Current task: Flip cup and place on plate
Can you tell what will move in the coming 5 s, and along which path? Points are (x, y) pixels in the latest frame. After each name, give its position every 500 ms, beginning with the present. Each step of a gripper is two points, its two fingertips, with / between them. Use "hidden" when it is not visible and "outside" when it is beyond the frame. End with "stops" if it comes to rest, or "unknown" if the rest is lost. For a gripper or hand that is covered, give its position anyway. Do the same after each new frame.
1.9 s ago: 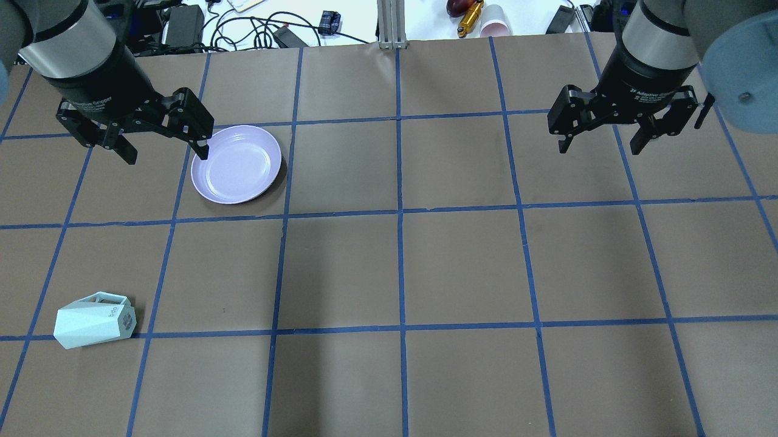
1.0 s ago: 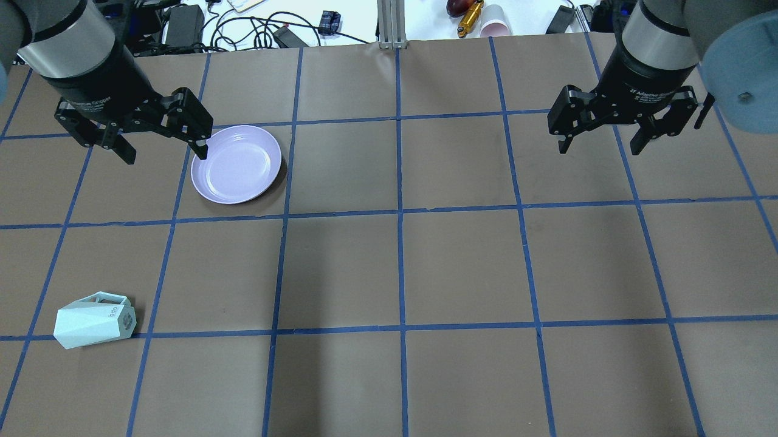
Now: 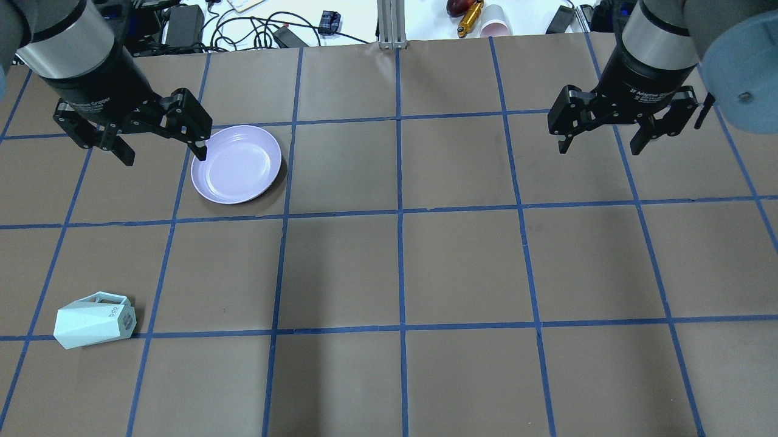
robot's left gripper: (136, 160)/(202, 156) (134, 158)/(200, 153) (132, 157)/(199, 152) (103, 157)/(167, 148) (18, 179)/(74, 168) outside/(11, 213) outside/(2, 252) (6, 291)/(21, 276) (40, 307)/(51, 291) (56, 314)/(66, 298) (70, 322)/(79, 304)

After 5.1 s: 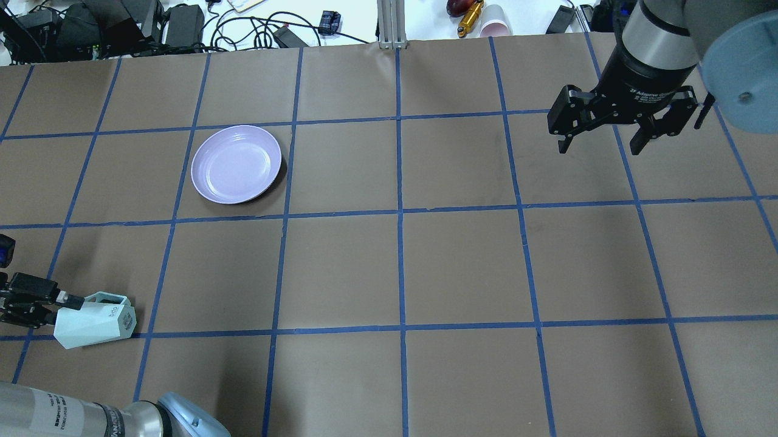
mint green faceted cup: (95, 320) (93, 322) (69, 325) (47, 306) (38, 260) (68, 207) (140, 165) (178, 154) (197, 155) (215, 158) (224, 164)
robot's left gripper: (73, 323)/(81, 305) (84, 322)/(87, 316) (64, 315)/(66, 313) (47, 295)/(48, 294) (29, 245)/(30, 244) (82, 188)/(84, 188) (162, 151)/(164, 151) (200, 144)/(202, 144) (216, 147)/(218, 147) (234, 149)/(235, 149) (233, 154)/(242, 153)

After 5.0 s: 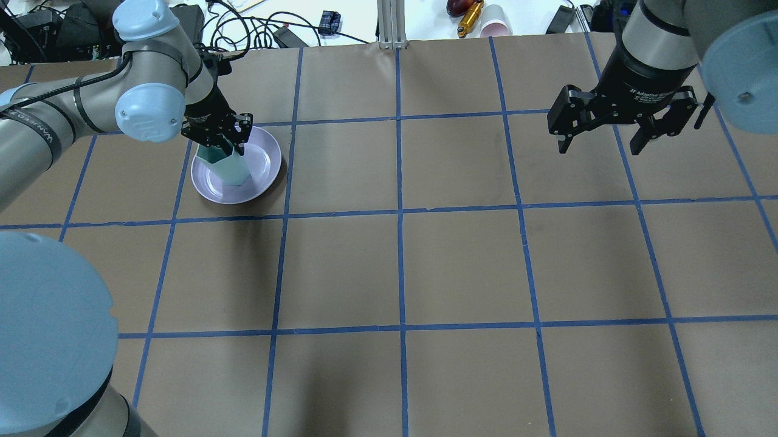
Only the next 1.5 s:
robot's left gripper: (234, 154)/(242, 153) (210, 143)/(250, 138) (177, 125)/(228, 120) (148, 124)/(207, 119)

